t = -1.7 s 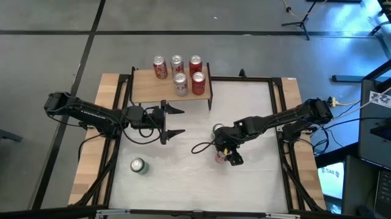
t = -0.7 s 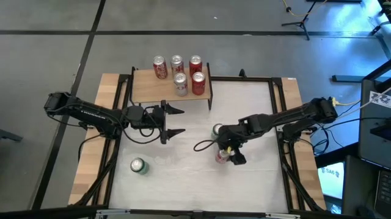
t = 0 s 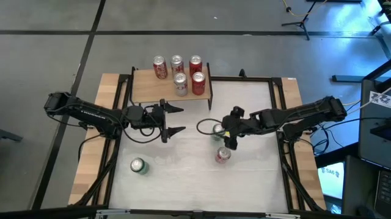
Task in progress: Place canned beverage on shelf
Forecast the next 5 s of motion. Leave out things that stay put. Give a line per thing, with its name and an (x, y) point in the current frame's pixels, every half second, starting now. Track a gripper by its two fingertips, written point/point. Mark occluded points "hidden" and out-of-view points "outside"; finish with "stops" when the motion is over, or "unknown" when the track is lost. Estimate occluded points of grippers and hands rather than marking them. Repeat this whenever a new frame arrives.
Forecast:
green soda can: (218, 133) (218, 133) (218, 133) (218, 133) (218, 133) (216, 135) (214, 139) (210, 134) (206, 132) stops
robot's left gripper: (184, 110)/(186, 127) (184, 110)/(186, 127) (184, 110)/(186, 127) (184, 110)/(186, 127) (184, 109)/(186, 126) (187, 108)/(189, 124) (194, 113)/(196, 128) (194, 111)/(196, 125) (194, 110)/(196, 125) (195, 114)/(196, 129) (195, 115)/(196, 130)
robot's right gripper: (220, 136)/(224, 121) (218, 134)/(224, 122) (217, 136)/(223, 124) (216, 136)/(221, 123) (216, 138)/(220, 125) (216, 138)/(220, 127) (214, 145)/(212, 133) (213, 139)/(209, 128) (209, 136)/(204, 125) (207, 138)/(201, 128) (207, 138)/(201, 128)

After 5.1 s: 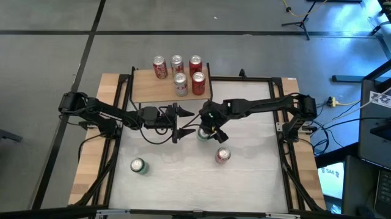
robot's left gripper: (195, 115)/(196, 130) (195, 115)/(196, 130) (195, 115)/(196, 130) (195, 115)/(196, 130) (195, 115)/(196, 130) (194, 111)/(196, 126) (205, 109)/(207, 126) (215, 110)/(217, 128) (208, 112)/(210, 128) (204, 114)/(206, 130) (199, 117)/(201, 132)
robot's right gripper: (207, 138)/(201, 128) (207, 137)/(200, 126) (205, 135)/(199, 122) (205, 135)/(198, 122) (207, 133)/(201, 120) (220, 128)/(216, 112) (221, 127)/(217, 112) (237, 126)/(234, 110) (240, 129)/(238, 113) (238, 131)/(236, 115) (238, 131)/(236, 115)

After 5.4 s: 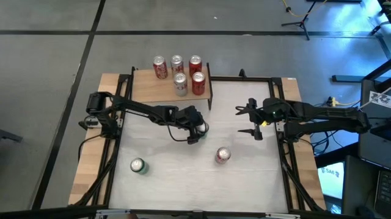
green soda can: (202, 130) (202, 130) (202, 131) (194, 124) (187, 118) (174, 107) (152, 84) (144, 72) (142, 69) stops
robot's left gripper: (202, 120)/(204, 135) (204, 122)/(206, 137) (204, 122)/(206, 137) (204, 125)/(206, 136) (202, 124)/(203, 134) (175, 100)/(179, 111) (151, 74)/(157, 84) (143, 64)/(150, 73) (140, 60)/(147, 67) (141, 60)/(147, 67) (141, 63)/(147, 70)

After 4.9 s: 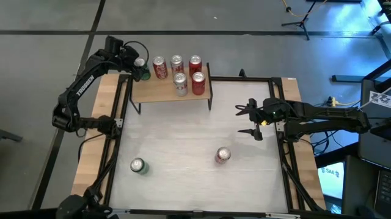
robot's left gripper: (141, 63)/(147, 70) (139, 62)/(146, 71) (141, 63)/(148, 72) (140, 63)/(148, 72) (140, 63)/(148, 72) (141, 61)/(149, 68) (141, 60)/(149, 68) (142, 53)/(151, 61) (141, 35)/(151, 44) (156, 61)/(161, 70) (161, 89)/(167, 99)

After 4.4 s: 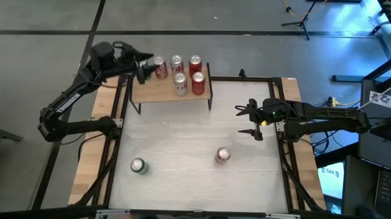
green soda can: (140, 166) (140, 166) (140, 166) (140, 166) (140, 166) (140, 166) (140, 166) hidden hidden hidden (166, 151)
robot's left gripper: (154, 54)/(159, 63) (160, 85)/(166, 95) (167, 98)/(174, 108) (149, 135)/(158, 140) (137, 154)/(149, 158) (132, 161)/(145, 167) (132, 160)/(145, 165) (132, 162)/(145, 168) (135, 161)/(147, 168) (139, 163)/(148, 169) (158, 145)/(163, 155)

